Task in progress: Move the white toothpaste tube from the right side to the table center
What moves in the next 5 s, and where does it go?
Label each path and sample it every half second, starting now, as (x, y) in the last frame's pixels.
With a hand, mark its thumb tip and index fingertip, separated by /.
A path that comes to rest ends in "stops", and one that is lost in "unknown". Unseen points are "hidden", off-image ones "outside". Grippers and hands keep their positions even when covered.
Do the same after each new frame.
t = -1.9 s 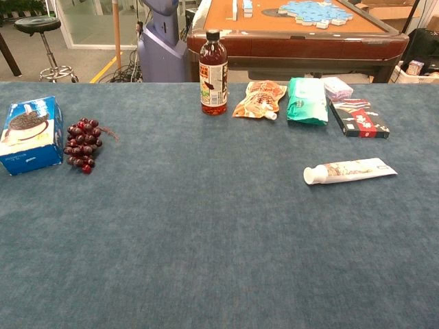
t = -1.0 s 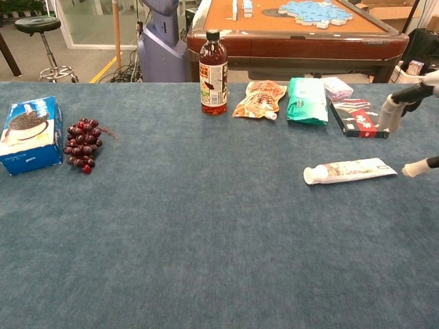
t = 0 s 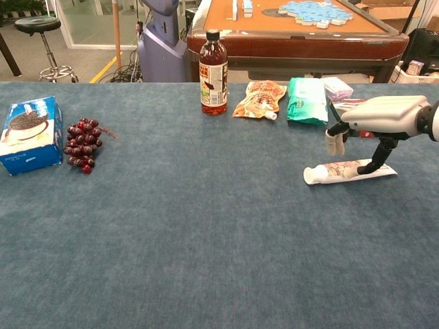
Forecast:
white floral toothpaste tube: (350, 171) (350, 172) (355, 175) (357, 177) (359, 179) (360, 182) (358, 185) (343, 163) (316, 146) (277, 140) (252, 141)
left robot hand: outside outside outside outside outside outside outside outside (20, 142)/(53, 89) (66, 164)/(136, 116) (101, 176)/(172, 135)
right robot hand: (345, 173)/(332, 154) (346, 179)/(333, 164) (349, 183)/(335, 167) (350, 186)/(337, 169) (350, 187)/(339, 170) (347, 189)/(338, 171) (343, 192)/(333, 173) (326, 171)/(313, 151) (298, 156)/(283, 137) (259, 152)/(243, 134) (234, 154)/(220, 136)

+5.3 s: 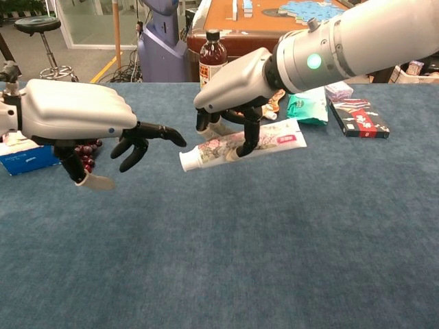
white floral toothpaste tube: (244, 144) (239, 143) (241, 141) (241, 138) (239, 134) (234, 134) (230, 133) (251, 137) (259, 152) (252, 165) (246, 173)
left robot hand: (114, 185)/(185, 145) (112, 194)/(183, 156) (110, 194)/(179, 157) (111, 194)/(179, 158) (111, 196)/(175, 163) (112, 198)/(166, 173) (109, 196)/(161, 172) (74, 182)/(137, 147) (50, 175)/(116, 133) (47, 174)/(112, 132) (31, 158)/(90, 111)
right robot hand: (227, 157)/(213, 140) (222, 156)/(207, 137) (220, 156)/(207, 136) (219, 156)/(206, 136) (216, 156)/(202, 134) (209, 156)/(196, 134) (203, 154)/(192, 130) (227, 152)/(219, 130) (238, 161)/(233, 139) (240, 170)/(238, 145) (276, 151)/(267, 115)

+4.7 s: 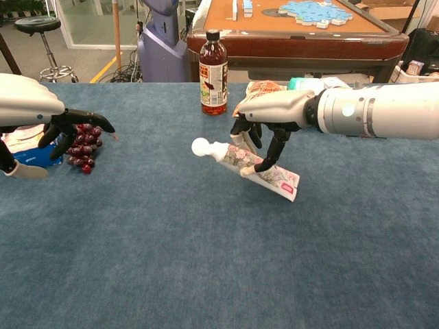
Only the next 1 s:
white floral toothpaste tube: (250, 169) (243, 175) (240, 178)
left robot hand: (47, 174)/(113, 132) (21, 147)/(74, 97) outside
right robot hand: (241, 172)/(241, 146) (299, 137)/(284, 95) outside

